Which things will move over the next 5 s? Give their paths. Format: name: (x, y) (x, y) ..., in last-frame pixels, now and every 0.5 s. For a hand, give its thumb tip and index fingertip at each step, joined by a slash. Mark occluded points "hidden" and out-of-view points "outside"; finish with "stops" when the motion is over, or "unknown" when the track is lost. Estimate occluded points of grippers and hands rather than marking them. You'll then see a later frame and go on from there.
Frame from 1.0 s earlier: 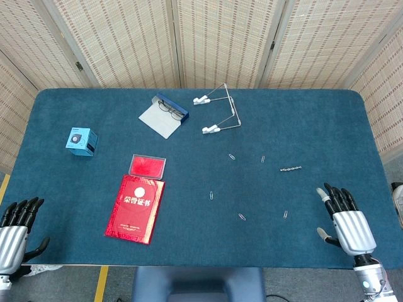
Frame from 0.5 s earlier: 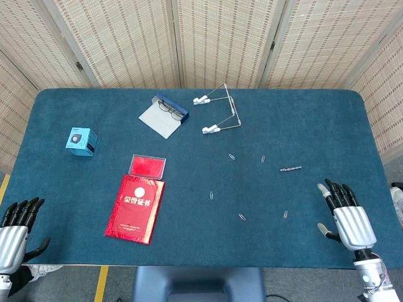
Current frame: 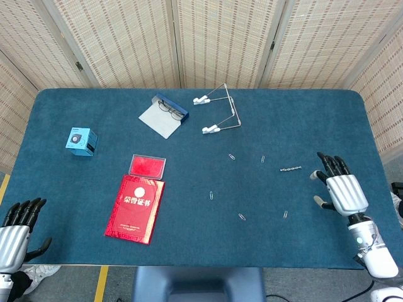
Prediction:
silver beaded magnetic rod: (291, 169) (291, 169) (291, 169) (291, 169) (291, 169) (291, 169) (292, 168) (294, 165) (293, 162) (286, 160) (270, 160)
right robot hand: (315, 198)/(312, 177) (307, 180)/(304, 167) (301, 176)/(298, 166) (294, 174)/(292, 167) (287, 173)/(285, 166) (284, 172)/(282, 166) (285, 170)/(283, 166) (286, 168)/(284, 164) (286, 165)/(284, 161) (278, 164)/(277, 159) (268, 163)/(266, 159)

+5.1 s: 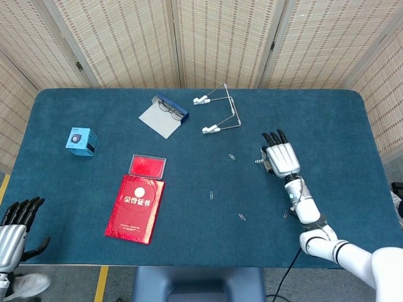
silver beaded magnetic rod: (266, 160) (268, 159) (276, 159) (275, 158) (269, 156) (249, 153) (241, 154) (246, 152) (292, 169) (311, 187) (307, 191)
metal paper clip: (263, 159) (263, 159) (263, 159) (264, 159) (259, 157) (239, 154) (232, 155) (238, 153) (282, 166) (301, 183) (298, 193)
metal paper clip: (232, 157) (232, 157) (232, 157) (232, 157) (232, 157) (232, 157) (231, 157) (236, 155) (281, 167) (299, 183) (297, 193)
left robot hand: (49, 238)/(43, 199) (48, 238)/(43, 199) (48, 237)/(44, 199) (48, 237)/(43, 199) (48, 237)/(43, 198) (45, 235)/(38, 198) (42, 235)/(35, 197) (42, 235)/(35, 197) (46, 235)/(41, 196) (49, 235)/(45, 197) (49, 235)/(45, 196)
right robot hand: (266, 163)/(264, 159) (267, 161)/(266, 157) (275, 161)/(275, 157) (274, 160)/(273, 156) (269, 159)/(268, 154) (249, 155)/(247, 151) (242, 156)/(241, 152) (248, 155)/(246, 151) (296, 172)/(295, 167) (315, 190)/(315, 185) (318, 192)/(316, 174)

